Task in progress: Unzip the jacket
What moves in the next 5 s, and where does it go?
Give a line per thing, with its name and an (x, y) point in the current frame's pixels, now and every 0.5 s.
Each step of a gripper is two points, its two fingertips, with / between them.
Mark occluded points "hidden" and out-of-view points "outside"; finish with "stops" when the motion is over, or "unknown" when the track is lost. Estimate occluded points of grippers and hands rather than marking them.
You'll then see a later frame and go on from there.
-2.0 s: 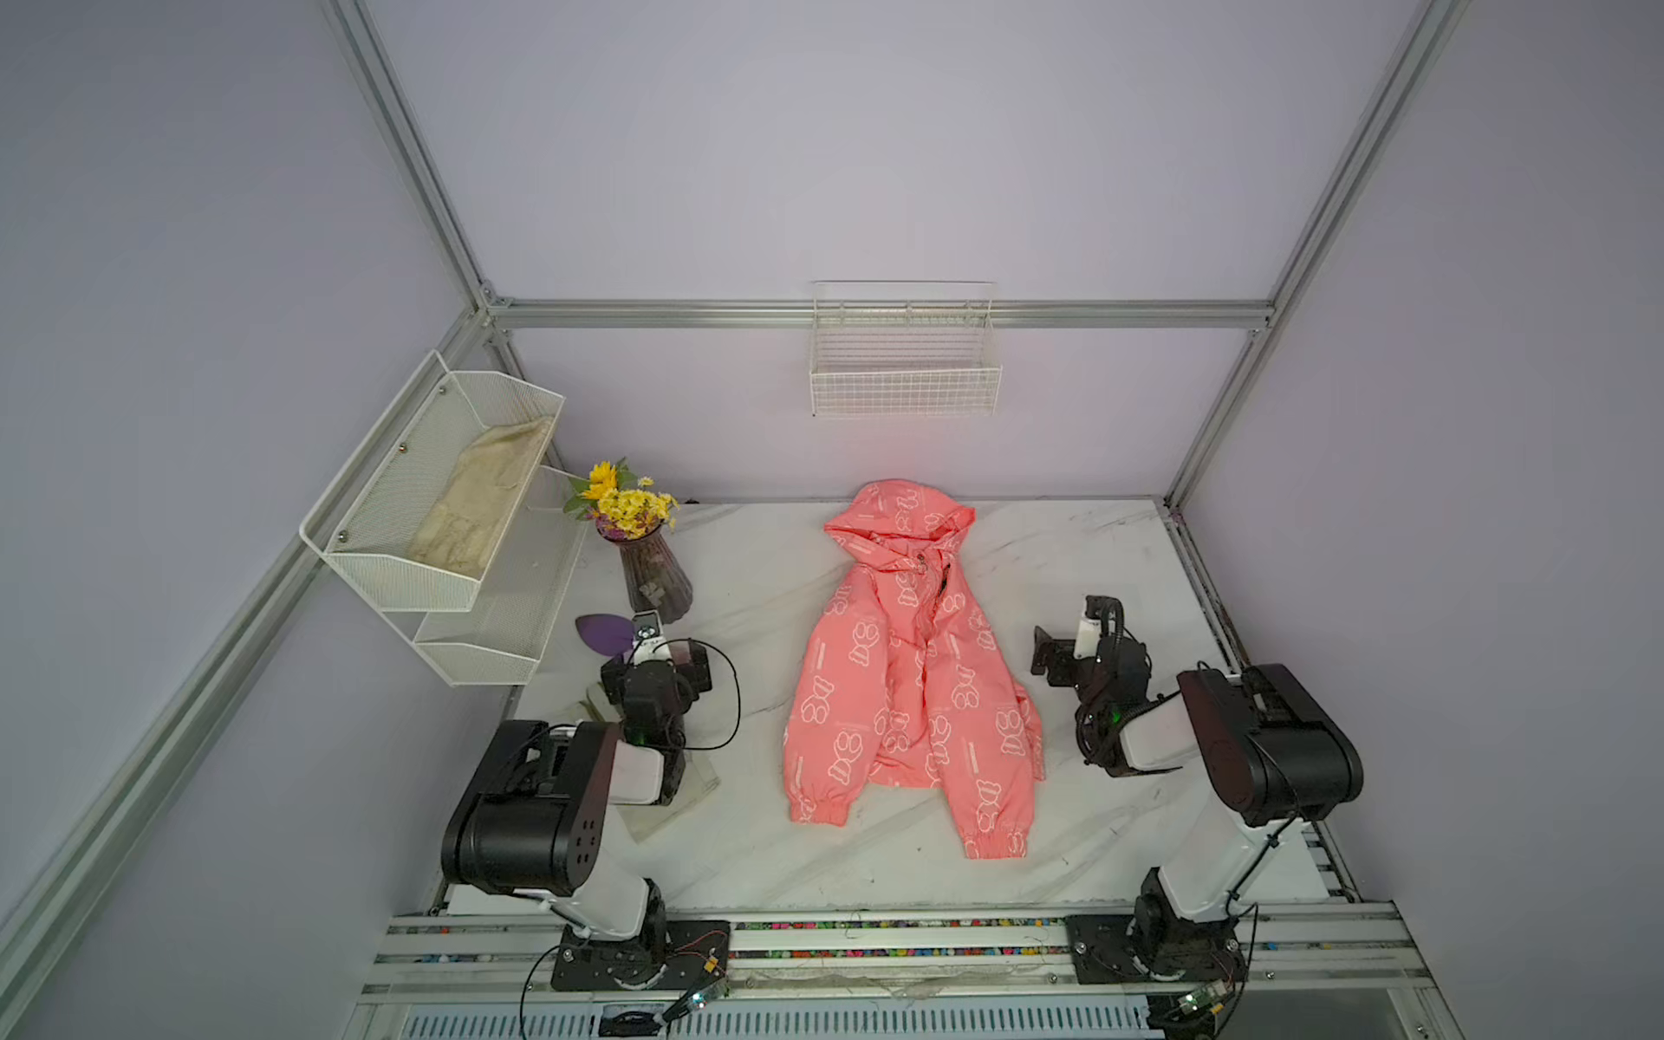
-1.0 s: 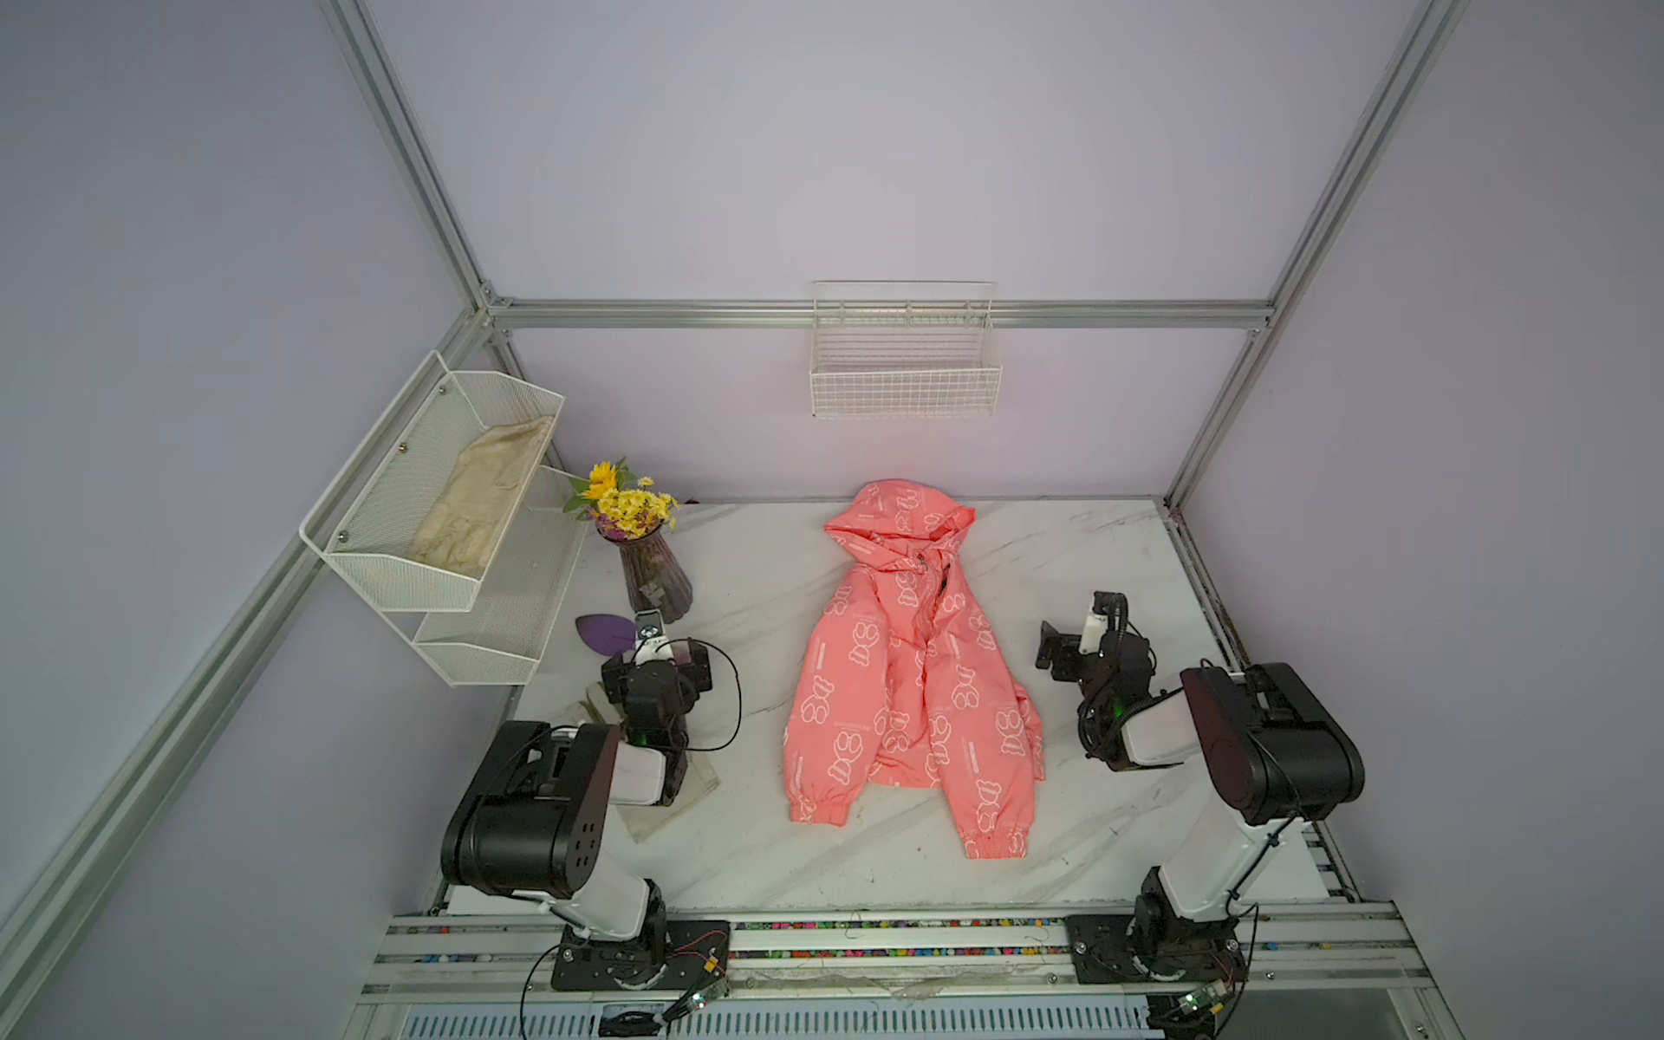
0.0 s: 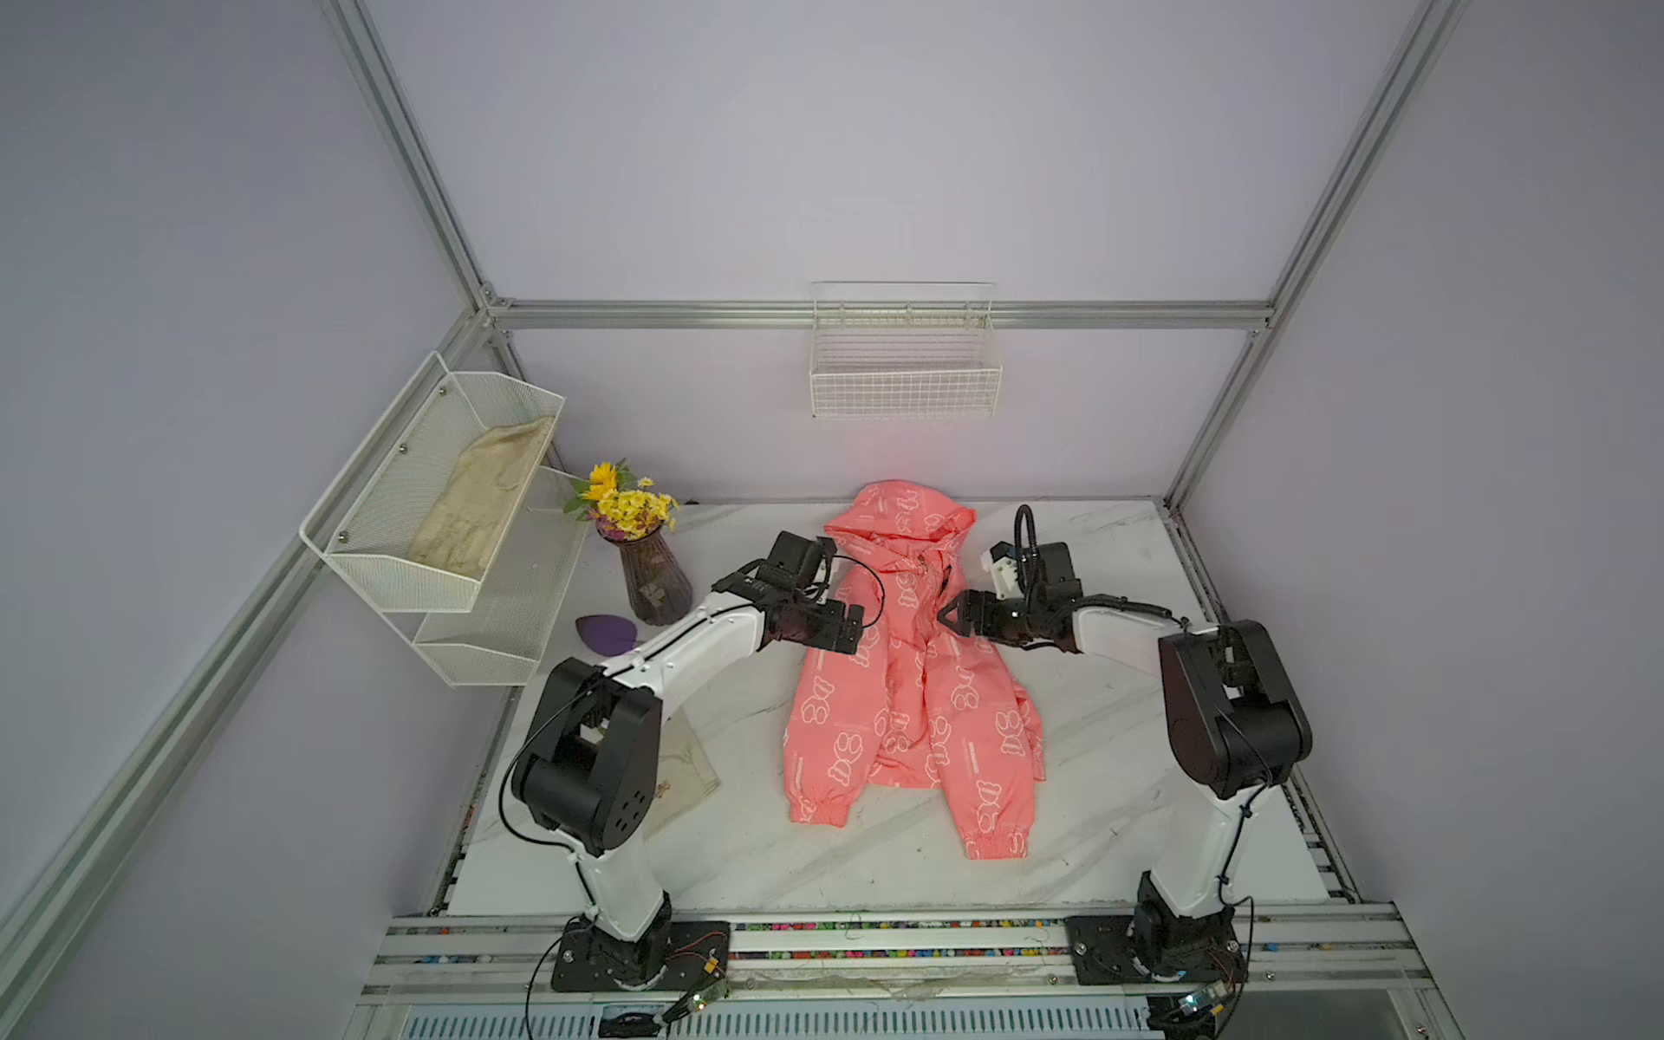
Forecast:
pink hooded jacket: (913, 681) (913, 681) (913, 681) (913, 681) (923, 673) (944, 673) stops
robot's left gripper: (804, 621)/(860, 632) (808, 653)/(856, 660) (833, 647)/(847, 648) (801, 637)/(831, 640) (808, 650)/(857, 651) (823, 670)/(856, 669) (832, 657)/(833, 657) (771, 623)/(772, 623) (760, 594)/(780, 596) (743, 603)/(800, 603) (804, 725)/(855, 717)
robot's right gripper: (939, 615)/(973, 624) (944, 634)/(980, 640) (949, 634)/(984, 638) (963, 635)/(966, 635) (989, 603)/(991, 604) (1029, 588)/(1031, 588) (1041, 587)/(1043, 586) (1073, 584)/(1076, 584) (1084, 596)/(1102, 594) (1072, 591)/(1121, 595) (1050, 678)/(1087, 690)

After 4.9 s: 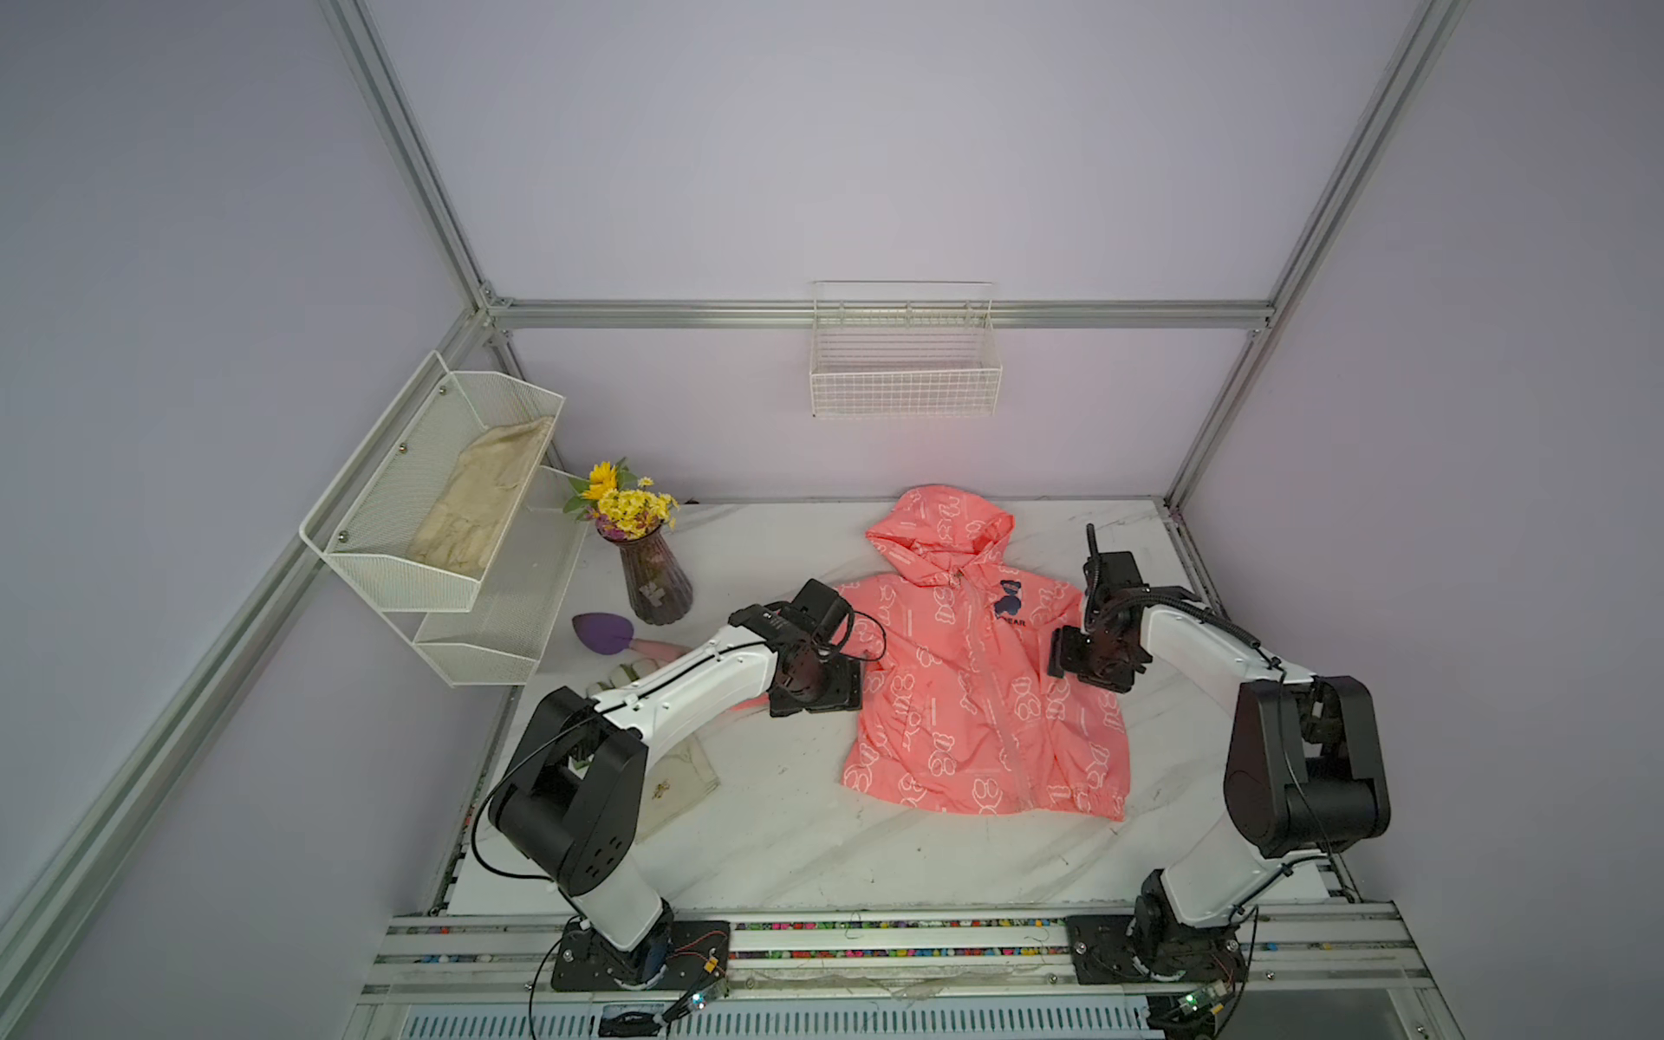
pink hooded jacket: (952, 666) (952, 666) (952, 666) (950, 673) (947, 691) (946, 699) (946, 697) (945, 702) (950, 719) (962, 735) (968, 741)
robot's left gripper: (804, 705)/(856, 700) (826, 752)/(866, 738) (849, 766)/(864, 758) (843, 753)/(844, 752) (804, 779)/(805, 778) (794, 785)/(795, 784) (773, 782)/(816, 768) (814, 659)/(854, 651) (835, 681)/(840, 679) (835, 721)/(846, 717) (835, 650)/(874, 635)
robot's right gripper: (1051, 669)/(1092, 680) (1067, 688)/(1068, 688) (1133, 634)/(1135, 634) (1126, 643)/(1152, 625) (1120, 630)/(1160, 643) (1156, 702)/(1161, 708) (1122, 612)/(1149, 632) (1002, 608)/(1036, 618) (1029, 652)/(1034, 653) (1032, 588)/(1063, 593) (919, 591)/(943, 568)

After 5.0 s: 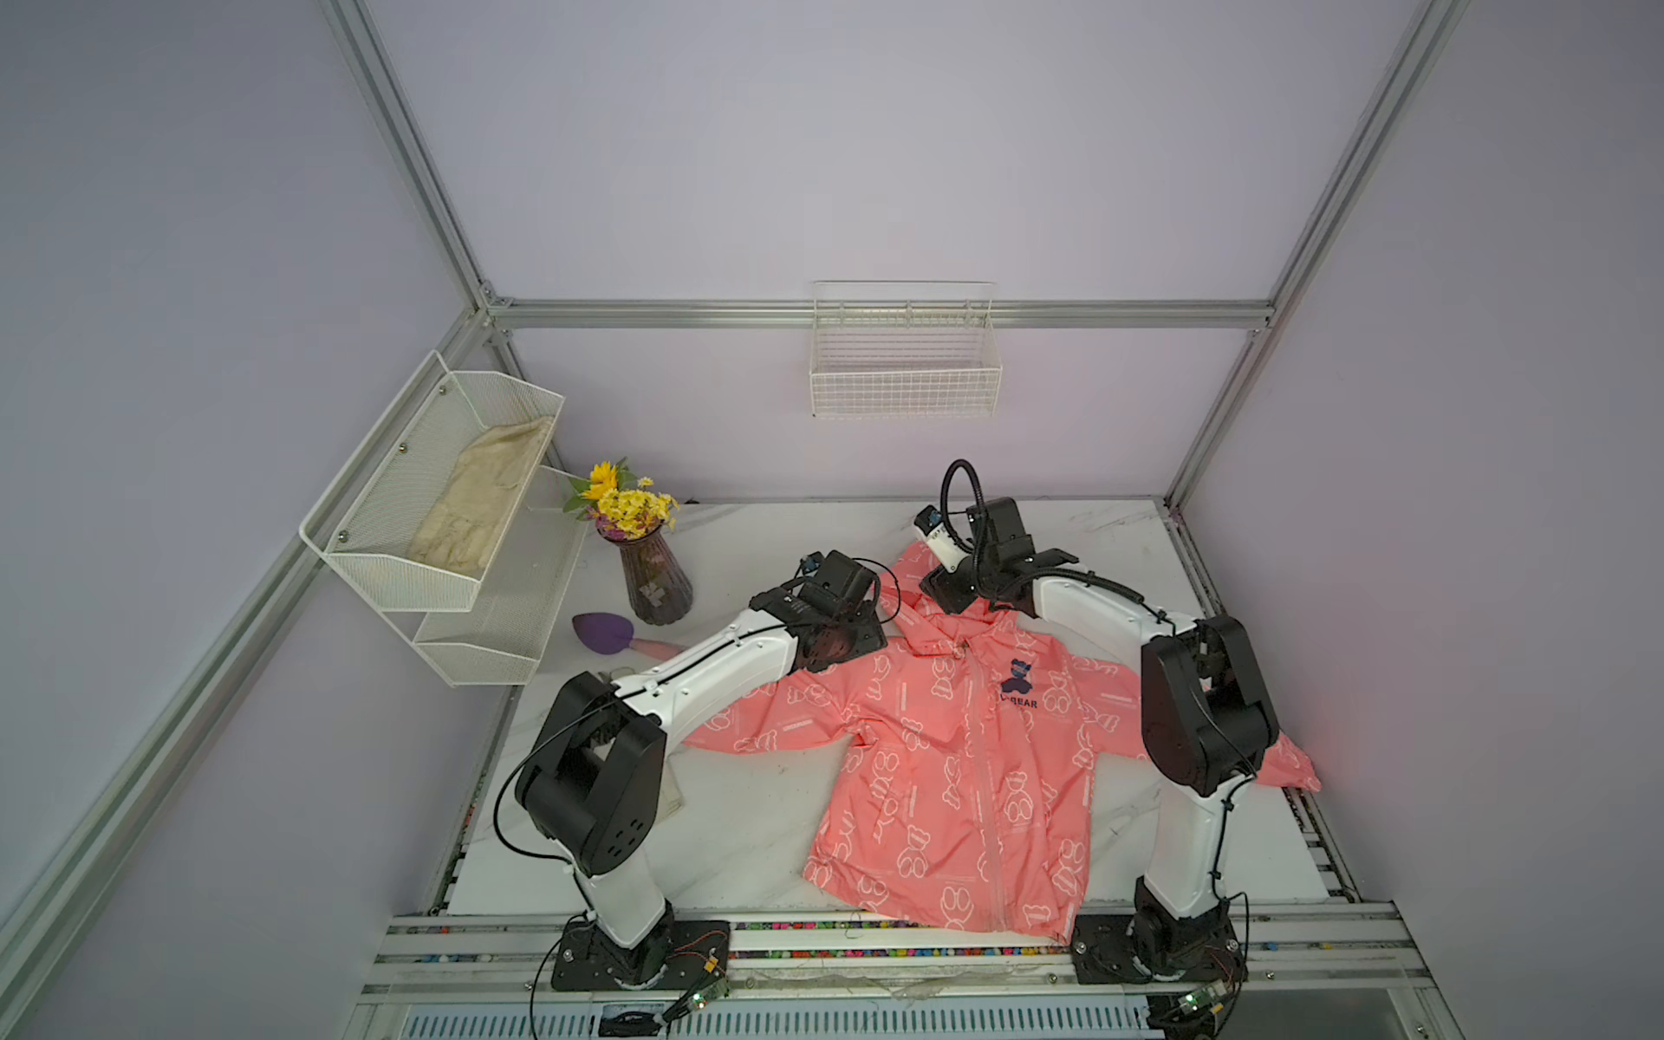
robot's left gripper: (835, 648)/(876, 633) (827, 678)/(857, 662) (838, 697)/(856, 687) (836, 701)/(850, 692) (818, 651)/(864, 630) (859, 598)/(892, 584) (890, 562)/(917, 550) (885, 574)/(892, 572) (883, 571)/(884, 571) (848, 578)/(867, 570) (870, 549)/(871, 549)
robot's right gripper: (921, 586)/(945, 564) (926, 603)/(944, 585) (937, 550)/(943, 544) (941, 541)/(950, 529) (986, 532)/(1023, 513) (983, 564)/(1011, 551) (996, 573)/(1017, 563) (1016, 570)/(1025, 566) (1050, 595)/(1052, 595) (1043, 570)/(1054, 572) (1020, 590)/(1022, 590)

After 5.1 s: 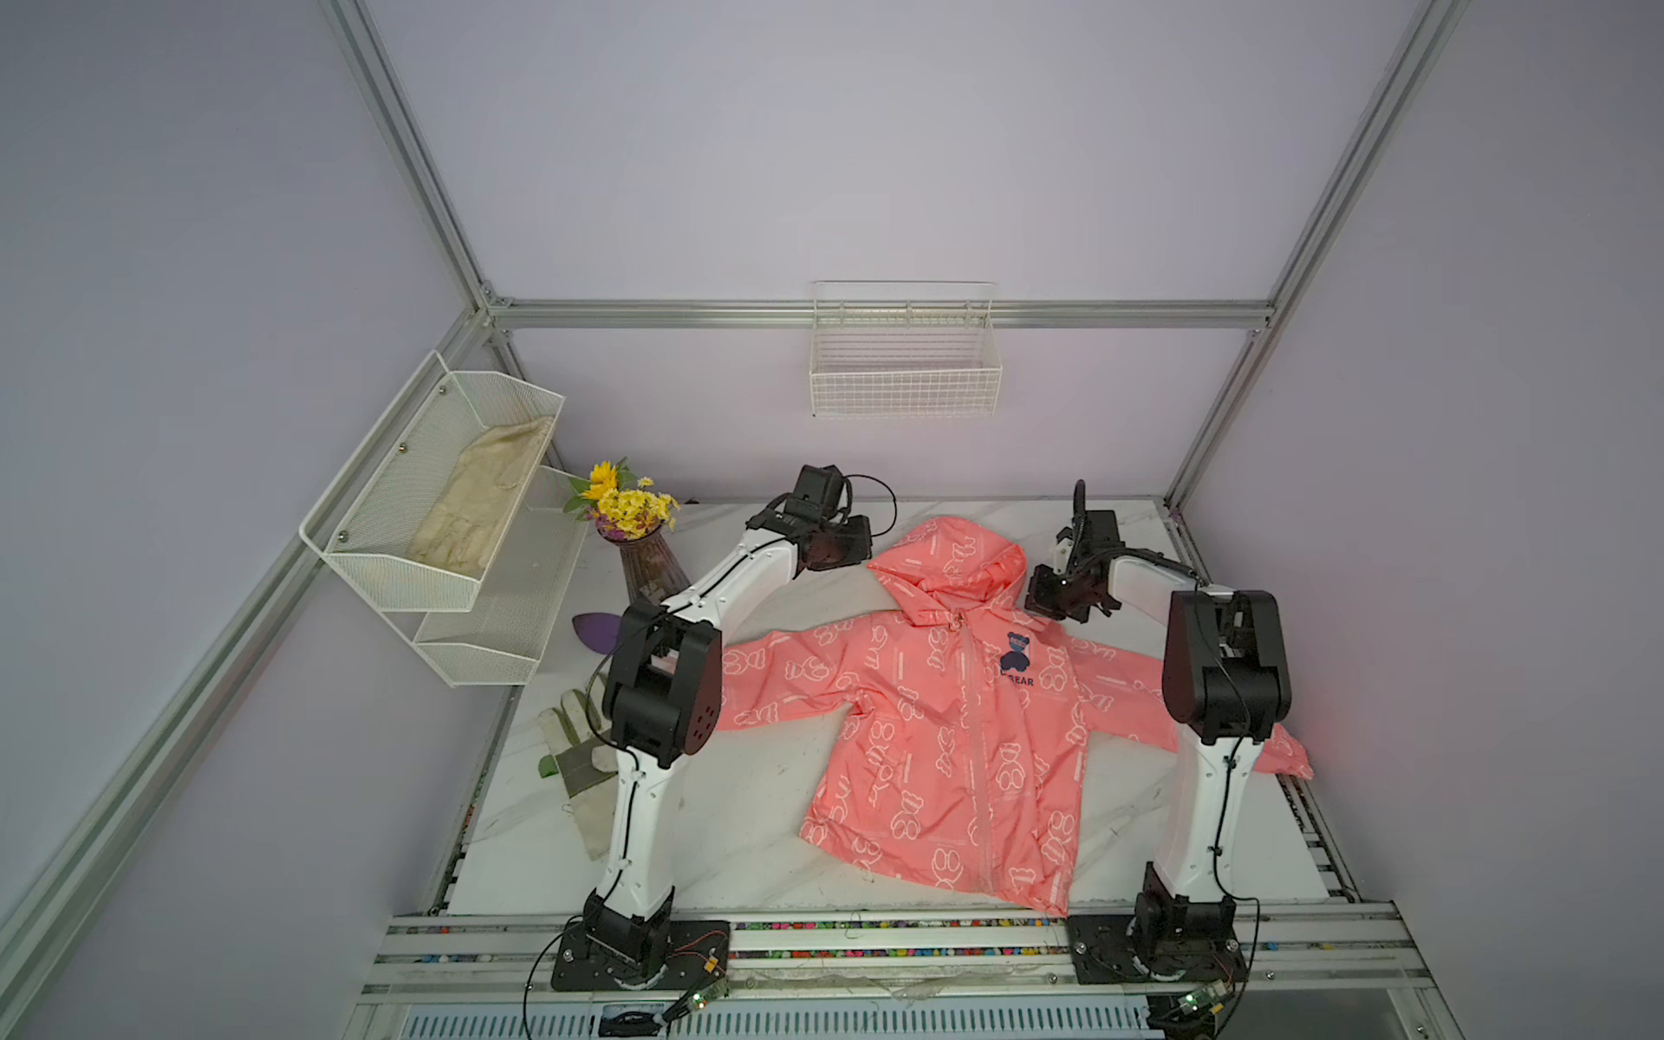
pink hooded jacket: (962, 715) (962, 715) (962, 717) (964, 723) (962, 723) (955, 728) (940, 739) stops
robot's left gripper: (864, 546)/(865, 546) (890, 538)/(891, 538) (900, 531)/(923, 543) (940, 550)/(946, 572) (948, 594)/(952, 617) (943, 632)/(943, 633) (899, 616)/(907, 641) (915, 625)/(917, 644) (913, 638)/(914, 654) stops
robot's right gripper: (1026, 603)/(1027, 603) (988, 504)/(988, 504) (996, 590)/(997, 591) (993, 572)/(994, 573) (1011, 551)/(1012, 551) (1007, 575)/(1008, 575) (1000, 602)/(1001, 602) stops

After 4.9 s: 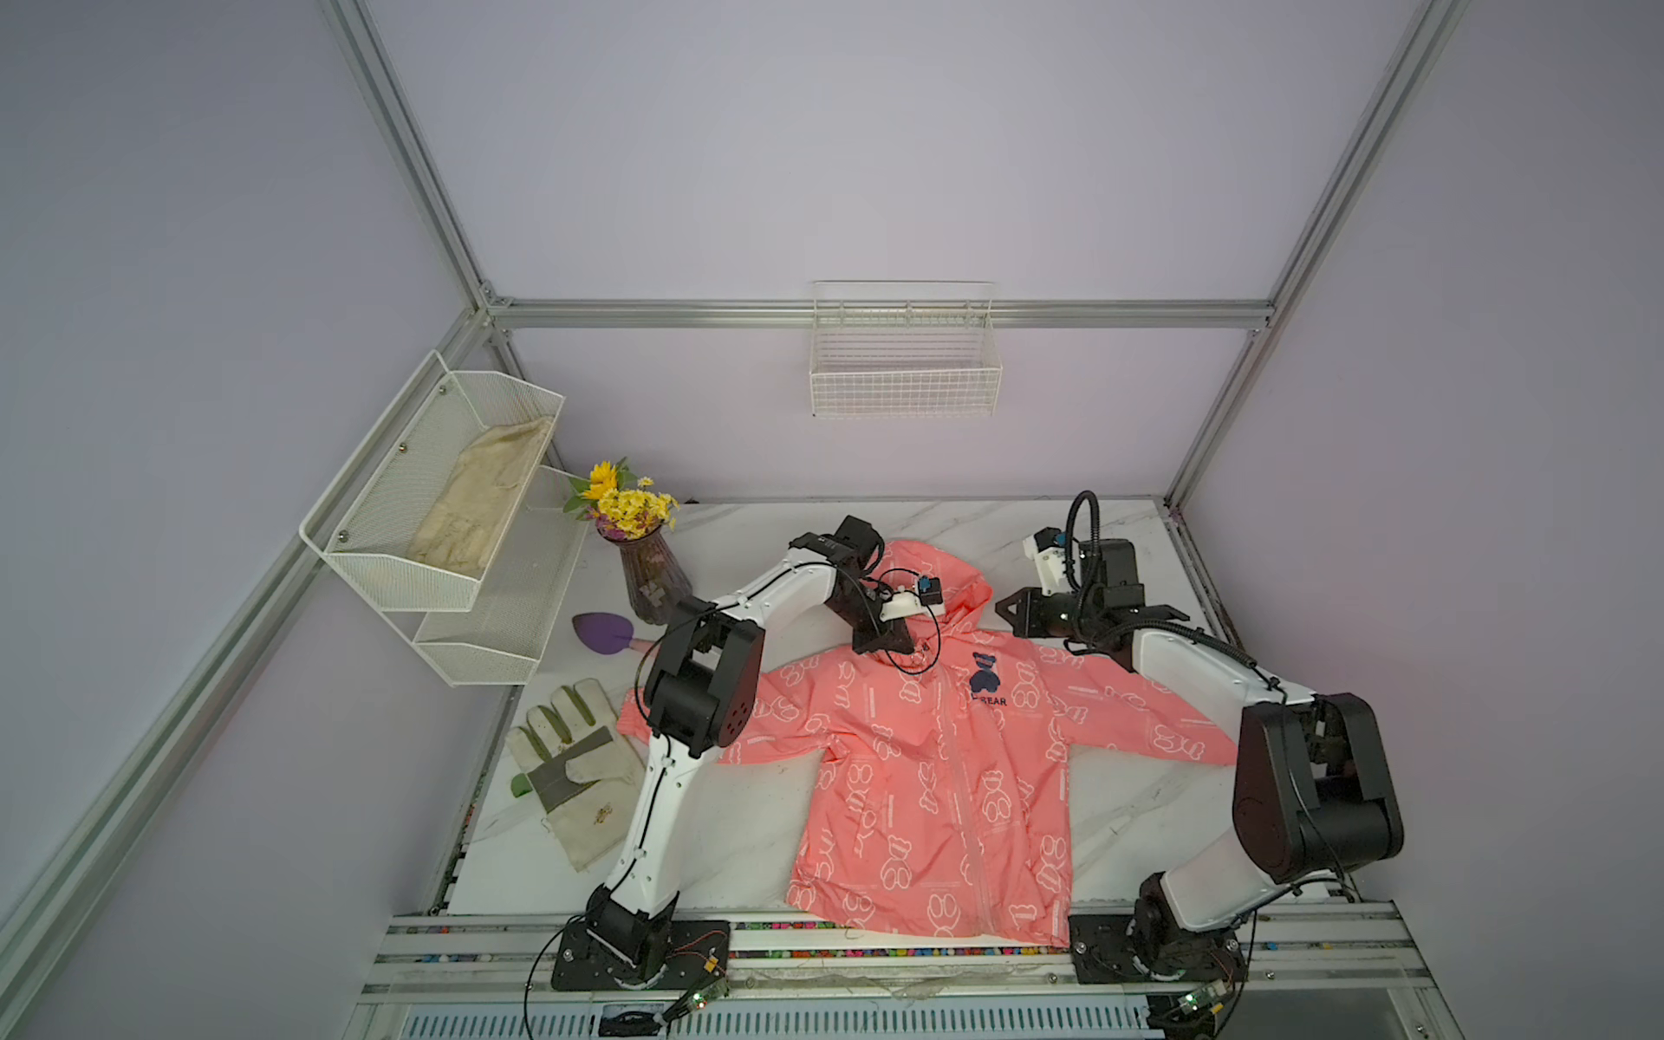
robot's left gripper: (914, 650)/(914, 651) (923, 628)/(923, 629) stops
robot's right gripper: (994, 608)/(996, 608) (942, 629)/(956, 629) (923, 642)/(932, 649) (926, 644)/(938, 656) (926, 639)/(937, 650) (932, 628)/(942, 639) (929, 630)/(939, 641) (935, 624)/(943, 633) (934, 624)/(946, 625) (927, 640)/(937, 639) (932, 642)/(943, 640)

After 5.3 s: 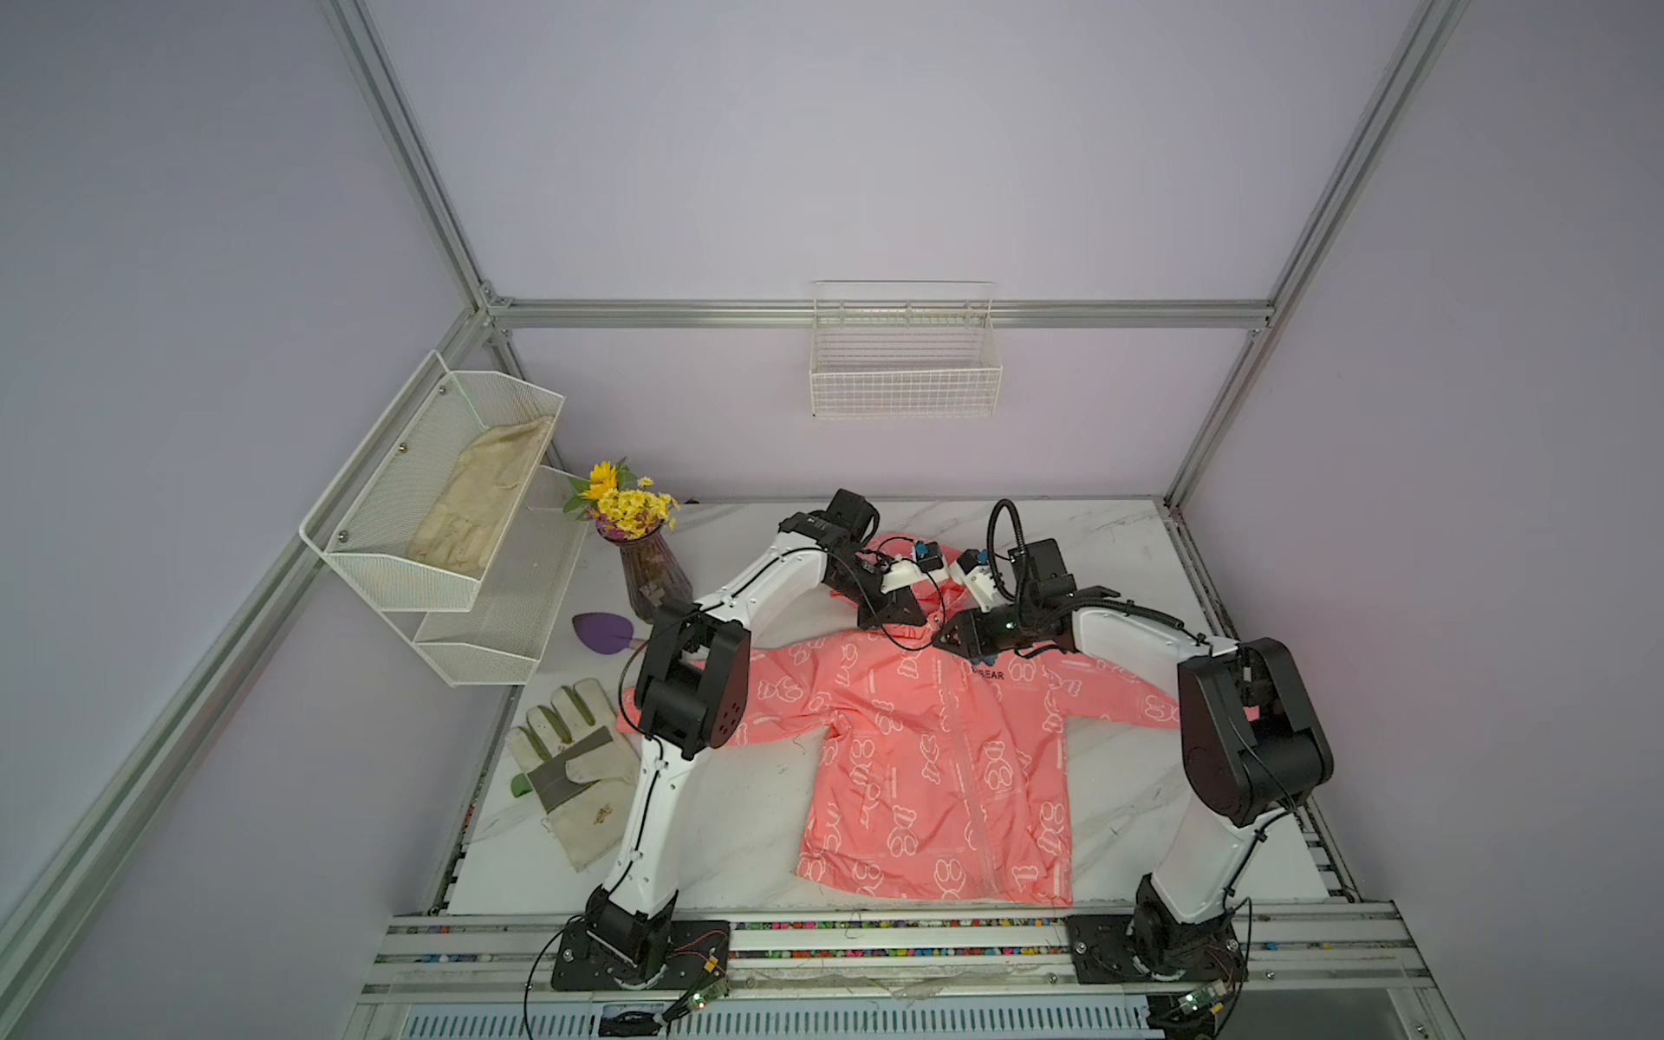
pink hooded jacket: (933, 718) (933, 718) (933, 718) (933, 718) (933, 718) (931, 694) (926, 671) (923, 658) stops
robot's left gripper: (927, 621)/(927, 622) (927, 621)/(927, 622) (927, 618)/(927, 619) (925, 616)/(925, 617) (923, 603)/(924, 604) (912, 572)/(912, 573) (895, 565)/(895, 566) (871, 535)/(888, 556) (823, 523)/(875, 559) (784, 713)/(842, 703) (809, 813)/(851, 769)
robot's right gripper: (933, 641)/(943, 639) (931, 628)/(941, 627) (933, 632)/(942, 630) (937, 637)/(938, 636) (940, 652)/(941, 652) (948, 696)/(949, 696) (954, 781)/(955, 781) (966, 829)/(980, 838) (958, 732)/(979, 742) (995, 727)/(1009, 738) (997, 731)/(1011, 742)

